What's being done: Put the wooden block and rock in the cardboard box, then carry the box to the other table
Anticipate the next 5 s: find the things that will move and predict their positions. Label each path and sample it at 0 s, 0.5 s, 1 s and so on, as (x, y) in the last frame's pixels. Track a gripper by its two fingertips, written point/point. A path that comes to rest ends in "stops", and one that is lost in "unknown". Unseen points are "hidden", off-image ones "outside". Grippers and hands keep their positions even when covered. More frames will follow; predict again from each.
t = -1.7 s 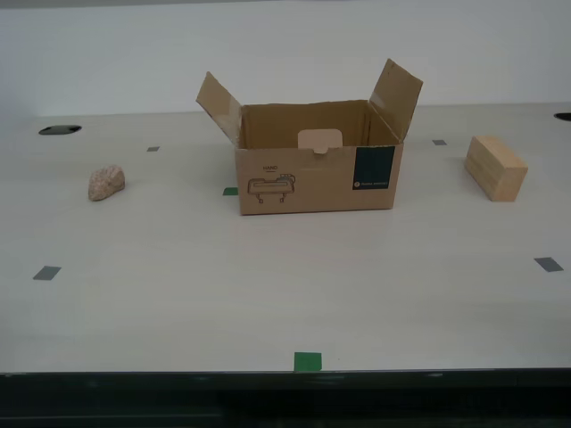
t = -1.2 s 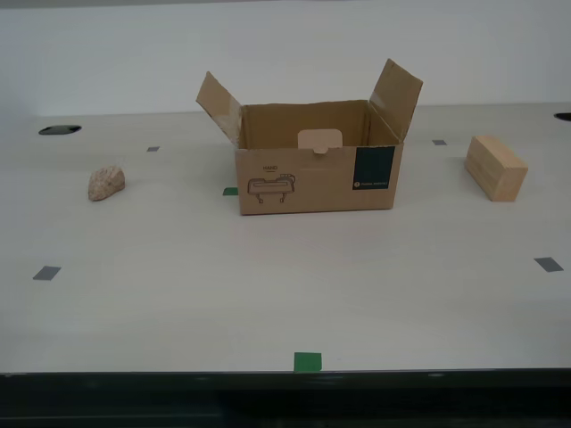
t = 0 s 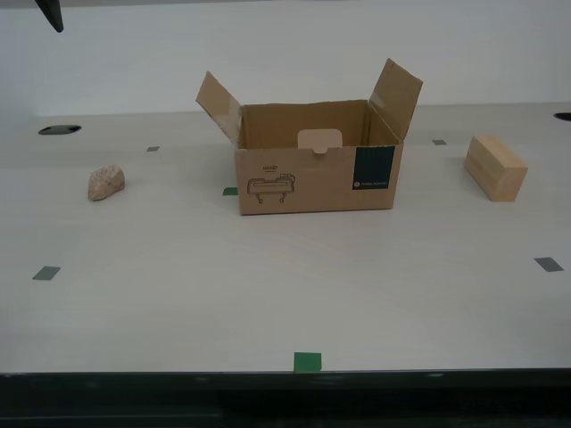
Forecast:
left gripper: (0, 33)/(61, 31) (14, 57)/(76, 56) (29, 81)/(90, 81) (43, 103)/(100, 103) (56, 126)/(110, 126) (61, 136)/(114, 136) (61, 139)/(114, 139) (61, 141)/(113, 141) (65, 129)/(117, 131) (69, 120)/(119, 123) (73, 124)/(122, 129)
right gripper: outside outside (506, 66)/(568, 63) (498, 81)/(557, 79) (490, 96)/(546, 96) (482, 117)/(536, 116) (474, 141)/(526, 140) (466, 164)/(517, 163) (465, 177)/(516, 174) (465, 184)/(516, 181) (465, 184)/(516, 181)

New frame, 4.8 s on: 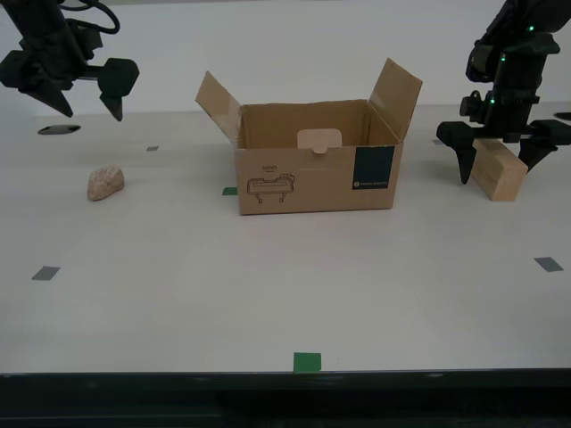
left gripper: (71, 116)/(120, 120) (75, 135)/(123, 140) (78, 154)/(126, 159) (80, 166)/(127, 171) (80, 168)/(126, 172) (79, 170)/(125, 173) (85, 176)/(130, 180) (89, 185)/(134, 189) (84, 188)/(131, 191) stops
right gripper: (465, 184)/(516, 181) (464, 184)/(515, 181) (463, 185)/(515, 182) (463, 185)/(515, 182) (462, 185)/(515, 182) (462, 185)/(515, 182) (462, 186)/(514, 182) (461, 186)/(513, 182) (461, 185)/(512, 182) (462, 185)/(509, 182) (467, 185)/(504, 182)

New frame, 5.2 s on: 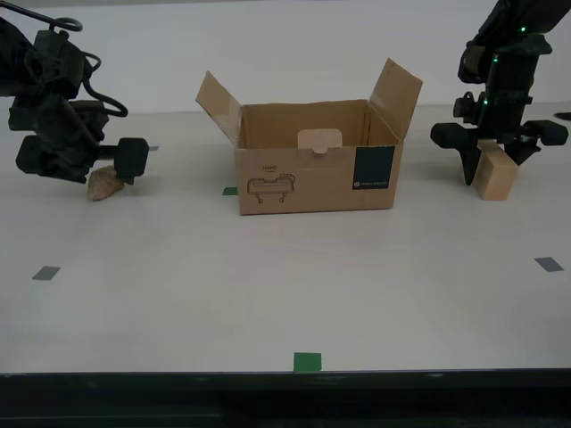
small tan rock: (106, 183) (106, 183) (106, 183) (104, 179) (102, 168) (100, 158) (97, 124) (106, 63) (116, 18) hidden hidden
wooden block: (492, 168) (484, 167) (484, 167) (484, 167) (484, 167) (484, 167) (491, 123) (492, 55) (490, 7) hidden hidden
left gripper: (85, 182)/(131, 185) (88, 182)/(125, 185) (88, 185)/(123, 186) (88, 182)/(120, 183) (88, 172)/(117, 173) (88, 162)/(114, 162) (85, 127)/(111, 127) (92, 64)/(122, 64) (102, 16)/(133, 17) outside outside
right gripper: (468, 185)/(501, 182) (470, 185)/(497, 181) (470, 185)/(496, 180) (469, 185)/(496, 180) (469, 185)/(496, 180) (468, 185)/(496, 180) (474, 141)/(505, 136) (471, 66)/(503, 63) (464, 12)/(498, 11) outside outside

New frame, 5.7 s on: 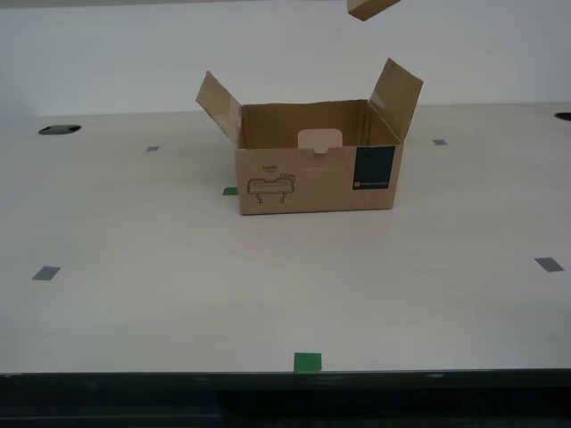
small tan rock: hidden (236, 1) (250, 8) (259, 25) (265, 42) (265, 43) (264, 44) (264, 45) hidden hidden hidden
wooden block: (369, 2) (369, 2) (371, 7) (371, 19) (369, 29) (370, 30) (370, 31) (370, 31) (371, 31) (370, 53) (367, 92)
left gripper: outside outside outside (247, 25)/(274, 20) (253, 43)/(280, 38) (252, 44)/(280, 39) (251, 46)/(279, 41) (250, 46)/(280, 42) (252, 45)/(283, 41) (252, 44)/(284, 38) (251, 42)/(284, 36)
right gripper: outside outside outside (345, 19)/(371, 22) (345, 37)/(369, 40) (346, 39)/(370, 40) (346, 40)/(370, 41) (346, 41)/(370, 42) (347, 42)/(371, 43) (346, 41)/(373, 44) (344, 41)/(377, 46)

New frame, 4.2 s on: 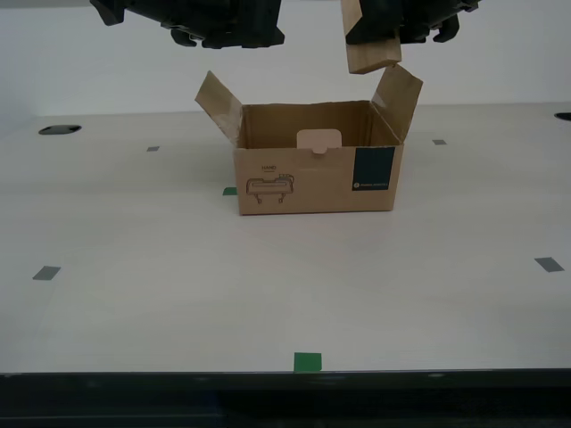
wooden block: (371, 31) (369, 70) (366, 109) (364, 148) stops
left gripper: (252, 45)/(284, 40) (251, 43)/(284, 37) (250, 41)/(284, 34) (249, 39)/(284, 31) outside outside outside outside (147, 34)/(203, 13) (169, 73)/(222, 55) (195, 111)/(242, 95)
right gripper: (347, 42)/(371, 43) (345, 41)/(375, 45) (344, 40)/(378, 46) (342, 39)/(382, 48) outside outside outside outside (416, 5)/(475, 11) (400, 47)/(454, 57) (381, 95)/(429, 102)

